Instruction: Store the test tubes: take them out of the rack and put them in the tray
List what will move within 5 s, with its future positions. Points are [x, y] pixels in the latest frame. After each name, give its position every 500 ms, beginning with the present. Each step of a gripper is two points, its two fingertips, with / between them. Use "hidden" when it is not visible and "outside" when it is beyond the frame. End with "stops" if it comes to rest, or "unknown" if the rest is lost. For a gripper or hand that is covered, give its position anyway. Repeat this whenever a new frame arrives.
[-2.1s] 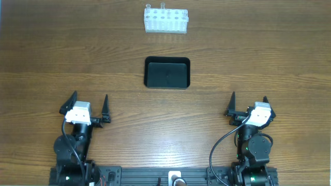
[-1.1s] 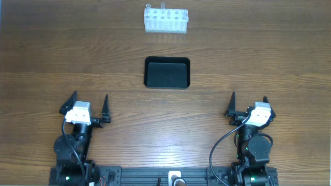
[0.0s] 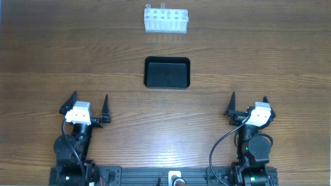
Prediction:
left gripper: [76, 91]/[107, 95] [76, 91]/[107, 95] [76, 91]/[107, 95] [76, 87]/[107, 91] [85, 65]/[116, 71] [107, 29]/[137, 33] [122, 7]/[152, 10] [126, 6]/[155, 8] [129, 6]/[156, 6] [135, 6]/[155, 7] [141, 6]/[153, 8]

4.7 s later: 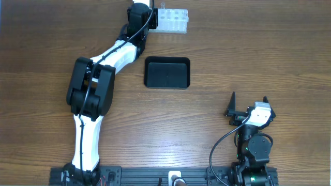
clear test tube: hidden hidden hidden hidden hidden hidden [154, 66] [153, 69] [152, 73] stops
left gripper: [139, 6]/[154, 8] [143, 7]/[152, 7] [144, 5]/[150, 6] [142, 2]/[147, 2] [138, 1]/[144, 2] [142, 31]/[148, 33] [150, 58]/[155, 59] [152, 62]/[158, 63] [152, 61]/[161, 62] [147, 42]/[162, 44] [141, 19]/[163, 21]

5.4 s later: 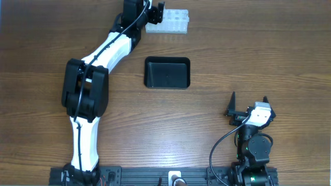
clear test tube: [163, 14] hidden hidden hidden hidden hidden hidden [158, 36] [157, 64] [158, 68] [158, 72]
left gripper: [136, 0]/[164, 2] [139, 0]/[166, 4] [146, 1]/[167, 5] [156, 4]/[166, 7] [160, 6]/[165, 8] [161, 7]/[166, 8] [159, 15]/[164, 16] [155, 28]/[161, 29] [155, 61]/[160, 62] [156, 65]/[161, 66] [156, 67]/[163, 68]

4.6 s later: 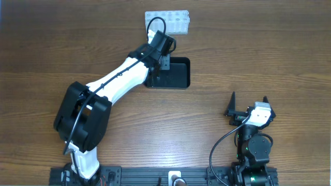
left gripper: [157, 65]/[162, 66] [156, 68]/[163, 69] [154, 64]/[162, 66] [121, 71]/[137, 72] [89, 79]/[113, 77] [64, 86]/[94, 83] [71, 90]/[99, 89] [74, 94]/[102, 91] stops

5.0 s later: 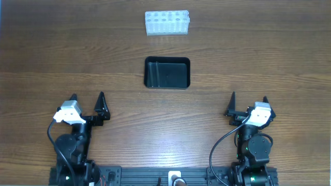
right gripper: [234, 91]/[265, 96] [234, 91]/[265, 96] [230, 90]/[261, 93] [217, 79]/[248, 80] [188, 55]/[220, 54] [166, 38]/[199, 36] [158, 21]/[190, 19] [155, 15]/[185, 12] [162, 15]/[178, 14] [167, 16]/[174, 15] [168, 16]/[174, 15]

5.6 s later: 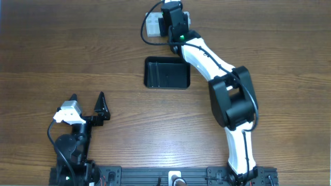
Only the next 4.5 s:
clear test tube: hidden hidden hidden [168, 69] [166, 72] [160, 74] stops
right gripper: [169, 17]/[174, 16] [191, 11]/[197, 11] [184, 32]/[190, 31] [169, 58]/[174, 58] [163, 66]/[170, 66] [160, 64]/[170, 63] [173, 9]/[208, 9] [177, 12]/[208, 11] [182, 13]/[200, 13] [187, 15]/[192, 14]

